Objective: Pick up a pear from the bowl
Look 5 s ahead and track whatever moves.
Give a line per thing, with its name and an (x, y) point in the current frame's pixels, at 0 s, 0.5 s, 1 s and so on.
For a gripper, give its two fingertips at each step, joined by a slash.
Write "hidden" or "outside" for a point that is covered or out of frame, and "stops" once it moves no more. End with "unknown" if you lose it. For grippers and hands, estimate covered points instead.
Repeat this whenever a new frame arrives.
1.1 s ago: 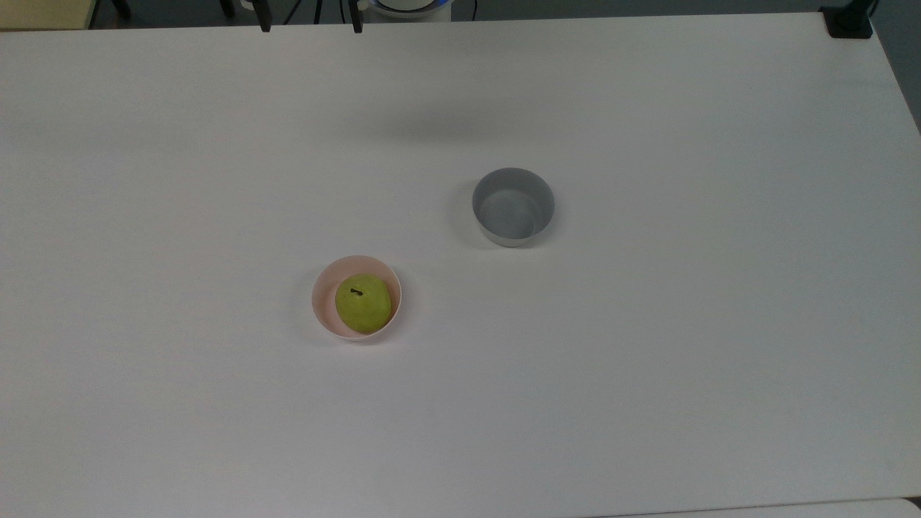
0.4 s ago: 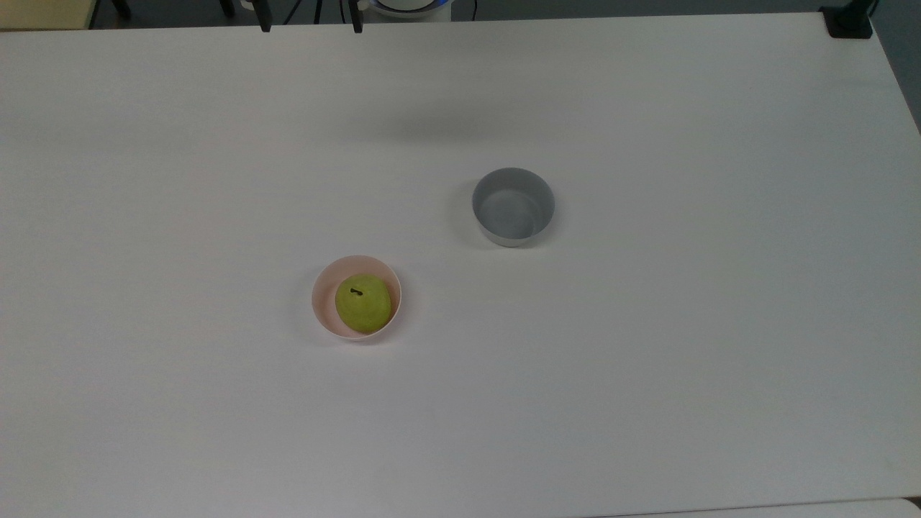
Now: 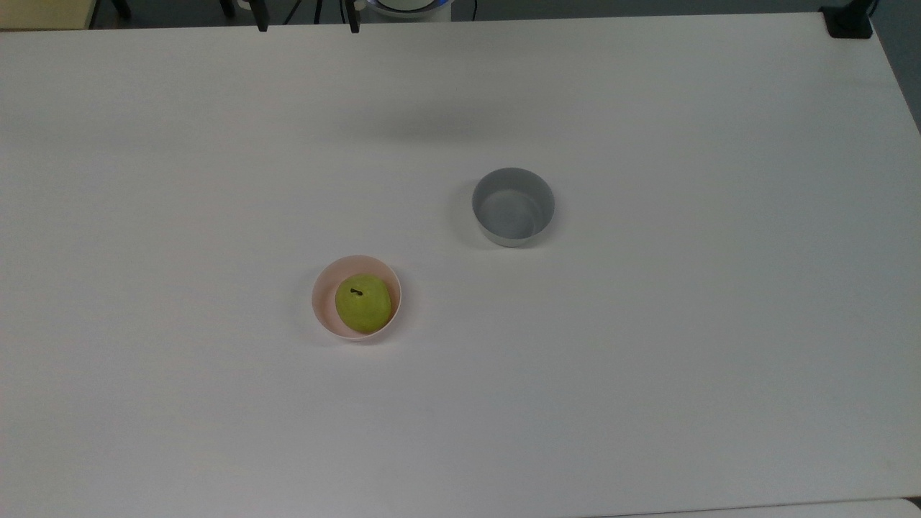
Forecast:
green pear: (363, 304) (363, 304) (363, 304) (363, 304) (363, 304) (363, 304) (365, 305) (359, 299) (331, 257) (281, 200) (214, 173)
gripper: (270, 28)/(354, 30) (253, 65)/(338, 59) (258, 169)/(339, 169) (306, 228)/(380, 236) (313, 277)/(384, 285) (318, 291)/(387, 299) (345, 306)/(382, 310) (343, 305)/(380, 308) (309, 263)/(349, 268) (263, 190)/(305, 193) (178, 169)/(222, 166)

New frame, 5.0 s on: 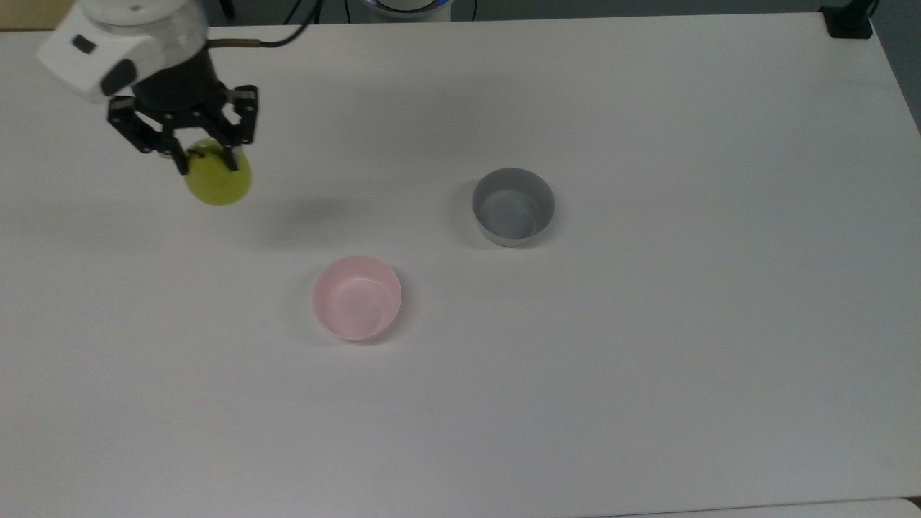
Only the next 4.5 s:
green pear: (217, 171) (144, 207) (129, 234) (132, 248) (137, 255) stops
gripper: (183, 169)/(227, 166) (111, 200)/(155, 200) (97, 225)/(136, 228) (106, 247)/(143, 250) (106, 247)/(147, 250) (79, 237)/(151, 243) (92, 180)/(169, 183) (146, 95)/(227, 101) (209, 36)/(292, 45) (264, 35)/(347, 38)

